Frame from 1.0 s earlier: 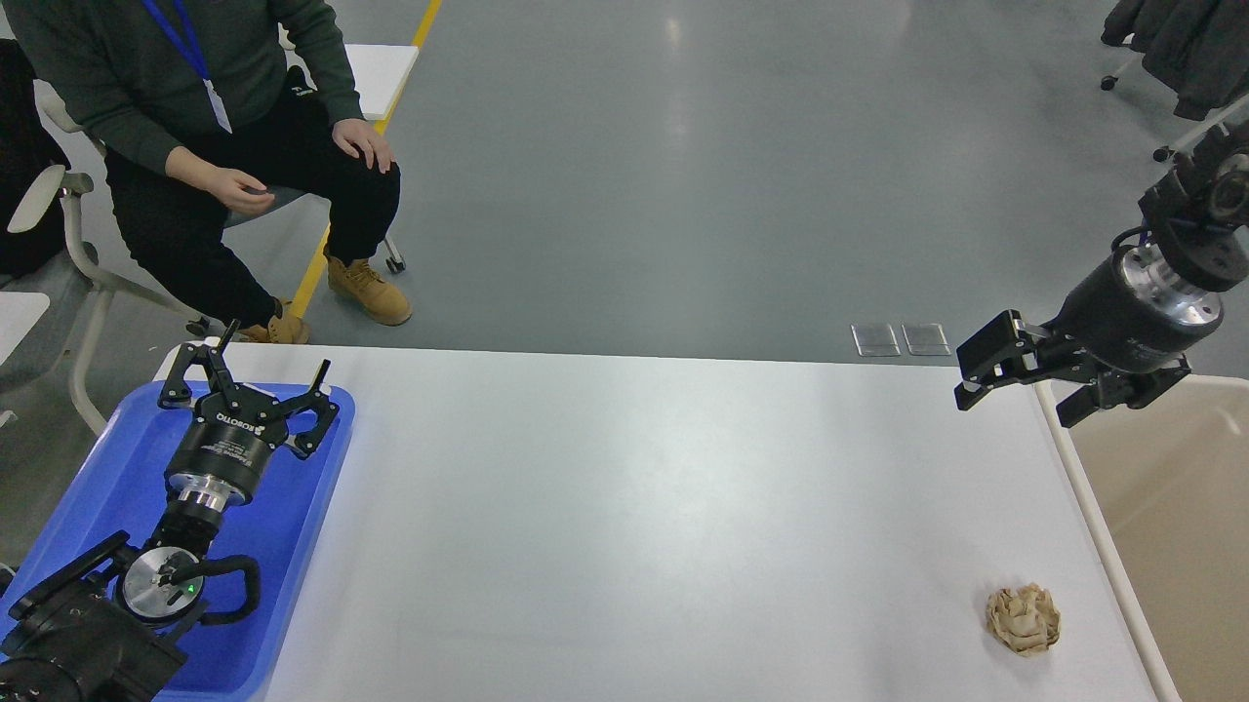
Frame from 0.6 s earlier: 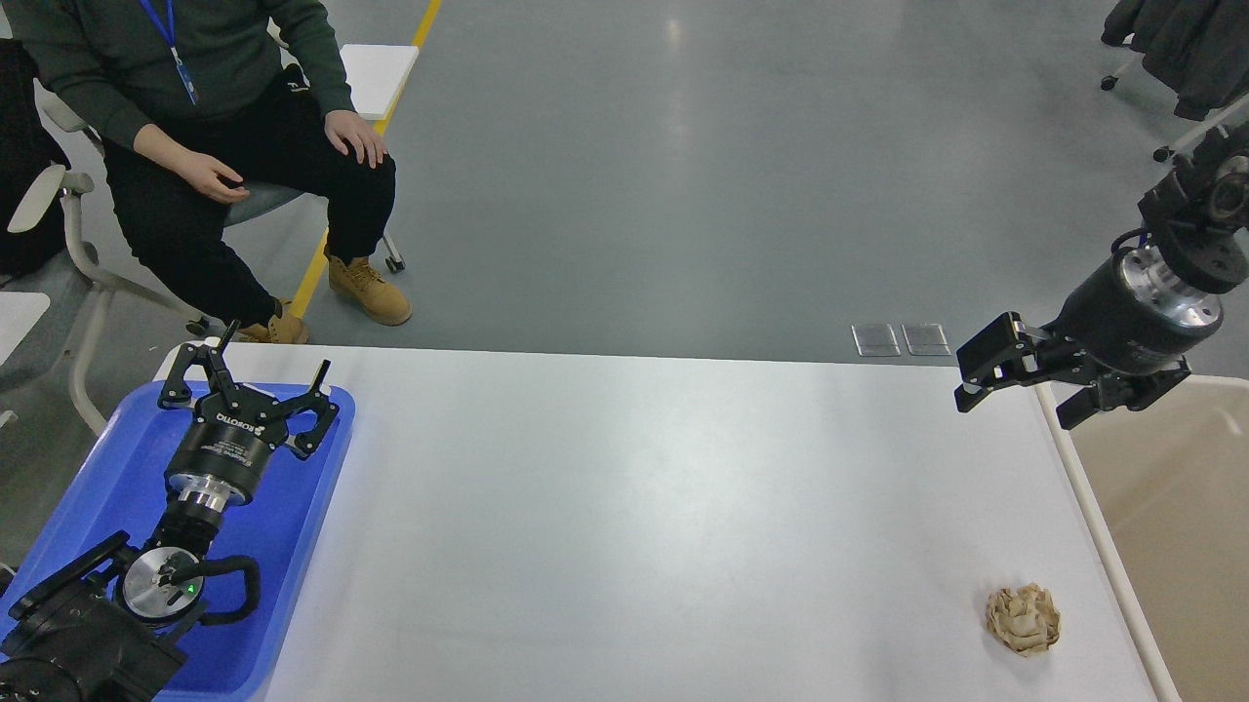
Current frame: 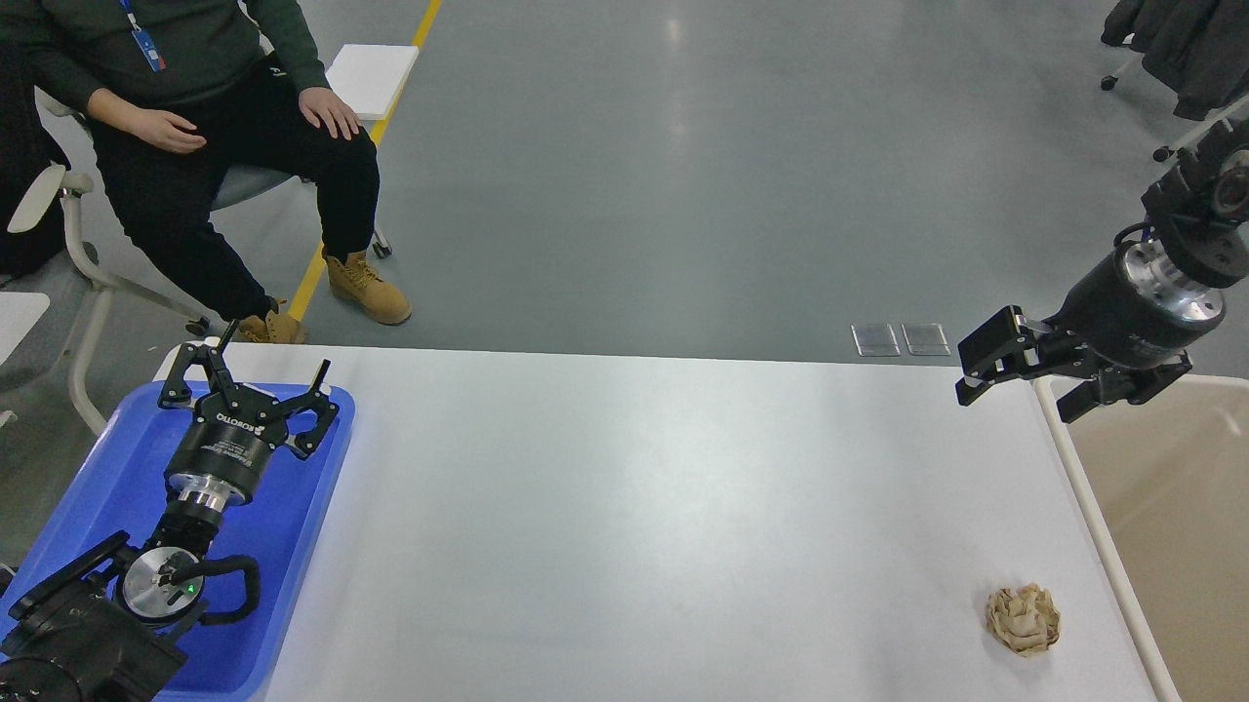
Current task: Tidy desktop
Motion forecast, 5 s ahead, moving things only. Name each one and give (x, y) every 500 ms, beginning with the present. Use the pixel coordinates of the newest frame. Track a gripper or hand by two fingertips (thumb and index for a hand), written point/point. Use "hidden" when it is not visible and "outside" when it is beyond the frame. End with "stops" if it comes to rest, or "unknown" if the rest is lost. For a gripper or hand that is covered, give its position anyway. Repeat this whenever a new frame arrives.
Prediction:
crumpled brown paper ball: (1023, 618) (1023, 618) (1023, 618) (1023, 618) (1023, 618) (1023, 618) (1023, 618) (1023, 618) (1026, 618) (1036, 603) (1052, 552)
hand on the right: (316, 125)/(334, 136) (295, 137)/(311, 148) (275, 163)/(289, 171) (256, 188)/(268, 194) (258, 191)/(270, 196) (256, 188)/(268, 192) (249, 183)/(261, 187) (247, 182)/(259, 186) (253, 187)/(263, 191) stops
robot's right gripper: (948, 389)/(1038, 407) (962, 388)/(1050, 411) (1006, 368)/(1094, 399) (1073, 441)/(1168, 471) (1001, 529)/(1085, 530) (969, 596)/(1048, 593) (980, 605)/(1060, 605) (986, 610)/(1065, 612) (987, 613)/(1044, 616) (1005, 603)/(1005, 603) (1024, 548)/(1024, 548)

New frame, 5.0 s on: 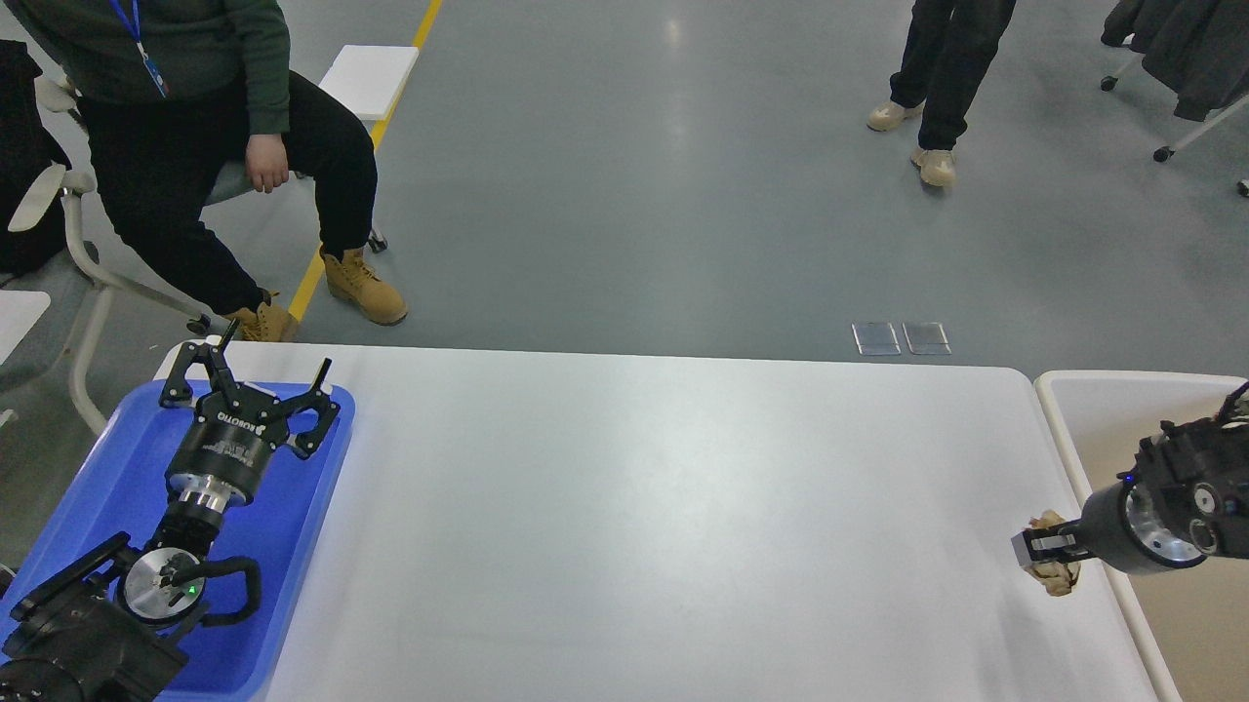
crumpled brown paper ball: (1052, 554) (1075, 455) (1110, 381) (1112, 365) hidden hidden hidden (1247, 521) (1214, 551) hidden hidden
robot's right gripper: (1023, 549)/(1023, 549) (1041, 454)/(1041, 454) (1069, 379)/(1069, 379) (1072, 353)/(1072, 353) (1192, 328)/(1192, 328) outside outside outside (1210, 491)/outside (1240, 434)/outside outside

